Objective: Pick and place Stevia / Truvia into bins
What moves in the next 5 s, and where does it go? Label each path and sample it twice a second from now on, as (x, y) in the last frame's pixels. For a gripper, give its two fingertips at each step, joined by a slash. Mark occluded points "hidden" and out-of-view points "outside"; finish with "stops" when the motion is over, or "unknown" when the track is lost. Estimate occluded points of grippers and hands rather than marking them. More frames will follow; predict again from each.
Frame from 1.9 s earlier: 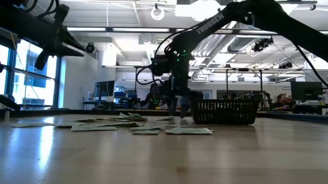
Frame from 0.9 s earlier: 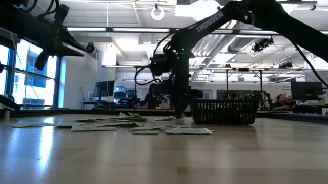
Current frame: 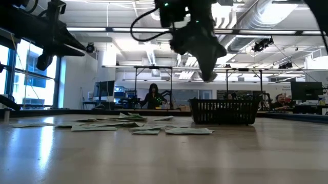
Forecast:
sweetener packet: (208, 77) (226, 99) hidden hidden hidden hidden hidden hidden hidden hidden hidden
robot's right gripper: (209, 81)/(210, 81) (226, 104)/(229, 104) (202, 95)/(205, 98) (166, 101)/(167, 99) (161, 110)/(164, 109) (167, 118)/(169, 117) (174, 120)/(175, 120) (172, 96)/(172, 96) (178, 111)/(180, 112) (171, 118)/(173, 117) (180, 120)/(180, 121)

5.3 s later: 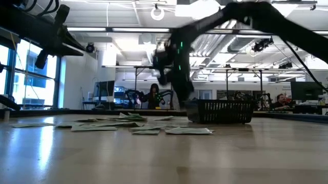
sweetener packet: (165, 119) (165, 119) (165, 119) (165, 119) (165, 119) (165, 113) (178, 90) (176, 85) (163, 108) (168, 120) (168, 120)
sweetener packet: (165, 120) (165, 120) (165, 120) (165, 120) (165, 120) (165, 114) (178, 91) (179, 87) (168, 110) (168, 121) (168, 121)
robot's right gripper: (182, 109)/(182, 109) (220, 93)/(220, 93) (232, 117)/(236, 118) (204, 91)/(208, 93) (161, 108)/(163, 107) (165, 123)/(167, 122) (163, 83)/(163, 83) (170, 81)/(170, 81) (161, 94)/(166, 96) (166, 113)/(166, 112) (164, 119)/(164, 119)

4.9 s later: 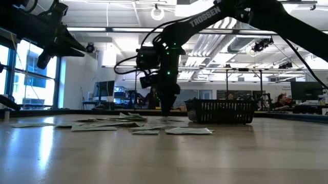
robot's right gripper: (164, 119)/(164, 118) (162, 117)/(162, 117) (160, 105)/(160, 105) (159, 115)/(163, 114) (172, 116)/(177, 115) (157, 94)/(161, 93) (165, 111)/(171, 112) (165, 114)/(173, 114) (143, 103)/(158, 111) (164, 100)/(174, 103) (174, 103)/(182, 104)

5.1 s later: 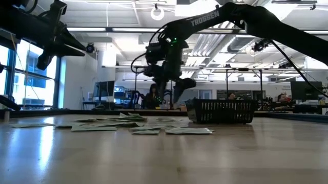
robot's left gripper: (85, 55)/(87, 50) (86, 54)/(88, 49) (85, 54)/(87, 48) (85, 54)/(87, 48) (85, 55)/(86, 50) (84, 56)/(86, 50) (83, 55)/(85, 49) (83, 55)/(85, 50) (82, 51)/(84, 44) (81, 50)/(82, 43) (83, 53)/(84, 46)
robot's right gripper: (162, 100)/(174, 104) (150, 100)/(164, 103) (156, 110)/(169, 111) (161, 115)/(175, 116) (160, 121)/(174, 121) (163, 121)/(170, 122) (162, 120)/(162, 120) (165, 82)/(165, 82) (199, 68)/(199, 68) (207, 87)/(207, 87) (216, 106)/(216, 106)

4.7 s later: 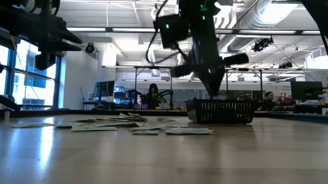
sweetener packet: (167, 120) (167, 120) (167, 120) (167, 120) (167, 120) (169, 119) (166, 107) (174, 85) (197, 75) hidden hidden
robot's right gripper: (216, 98)/(216, 98) (213, 103)/(215, 103) (168, 87)/(181, 89) (165, 110)/(178, 111) (164, 119)/(176, 120) (172, 124)/(183, 123) (180, 125)/(180, 125) (170, 77)/(170, 77) (212, 98)/(212, 98) (207, 102)/(217, 100) (158, 94)/(163, 93)

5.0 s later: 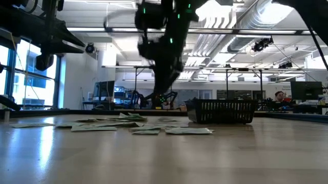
robot's right gripper: (158, 94)/(163, 93) (166, 99)/(177, 98) (165, 102)/(179, 103) (167, 114)/(173, 113) (172, 128)/(176, 124) (170, 127)/(174, 124) (172, 130)/(172, 129) (170, 82)/(171, 82) (213, 103)/(214, 102) (187, 82)/(198, 88) (128, 95)/(140, 98)

